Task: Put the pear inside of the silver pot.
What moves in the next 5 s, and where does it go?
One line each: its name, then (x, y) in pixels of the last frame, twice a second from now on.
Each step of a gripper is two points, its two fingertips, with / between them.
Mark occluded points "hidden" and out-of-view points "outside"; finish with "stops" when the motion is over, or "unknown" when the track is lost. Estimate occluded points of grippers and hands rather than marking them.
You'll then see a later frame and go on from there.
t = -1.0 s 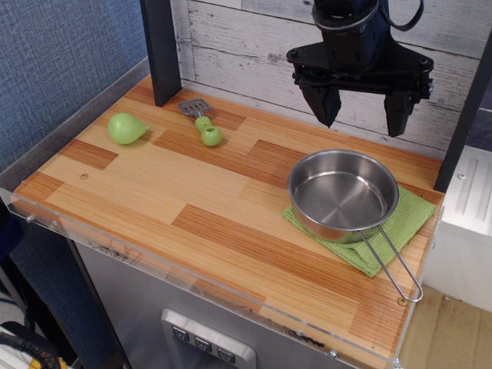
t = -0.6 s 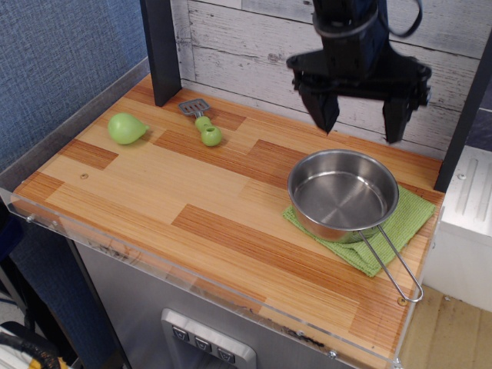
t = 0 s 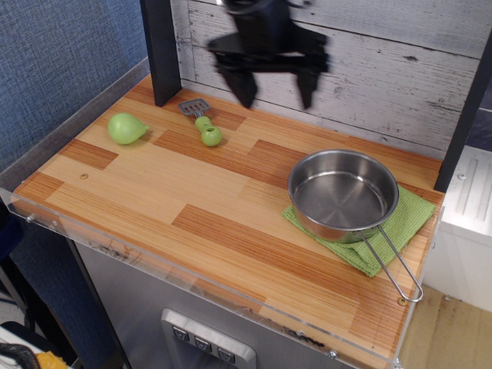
green pear: (127, 128) (127, 128) (127, 128) (127, 128) (127, 128) (119, 128) (118, 128) (146, 116) (189, 102) (250, 118) (298, 148)
black robot gripper: (248, 108)/(307, 109) (189, 111)/(244, 109) (146, 115)/(198, 108) (110, 127)/(160, 116) (87, 144)/(136, 131) (95, 143)/(141, 130) (104, 141)/(140, 130) (131, 126)/(167, 117) (173, 114)/(211, 105) (233, 128)/(275, 124) (279, 156)/(325, 157)

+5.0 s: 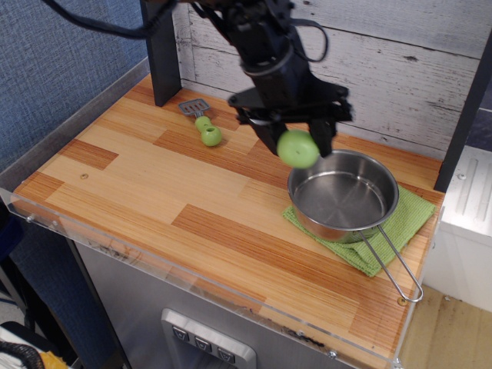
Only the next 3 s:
green pear: (298, 148) (310, 162) (322, 175) (337, 180) (338, 190) (336, 196) (333, 203)
black robot gripper: (279, 156)/(325, 157) (291, 169)/(337, 172) (302, 181)/(350, 187) (317, 185)/(363, 193) (320, 194)/(364, 204) (314, 189)/(366, 200) (308, 185)/(367, 195)

